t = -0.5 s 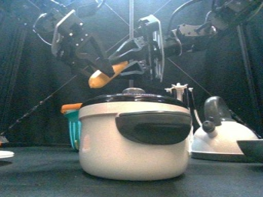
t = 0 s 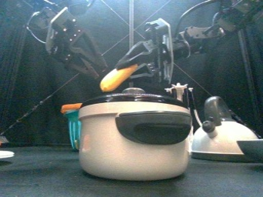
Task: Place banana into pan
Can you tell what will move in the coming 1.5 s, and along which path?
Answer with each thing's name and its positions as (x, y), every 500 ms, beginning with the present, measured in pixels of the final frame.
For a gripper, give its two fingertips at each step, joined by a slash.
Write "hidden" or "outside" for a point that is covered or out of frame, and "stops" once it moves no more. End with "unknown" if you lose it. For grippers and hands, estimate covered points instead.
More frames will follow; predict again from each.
yellow banana: (117, 78) (166, 57) hidden hidden
left gripper: (106, 69)/(97, 78) (89, 74)/(81, 82) (82, 79)/(76, 87) (81, 83)/(74, 90)
right gripper: (116, 68)/(121, 78) (162, 46)/(166, 58) outside outside

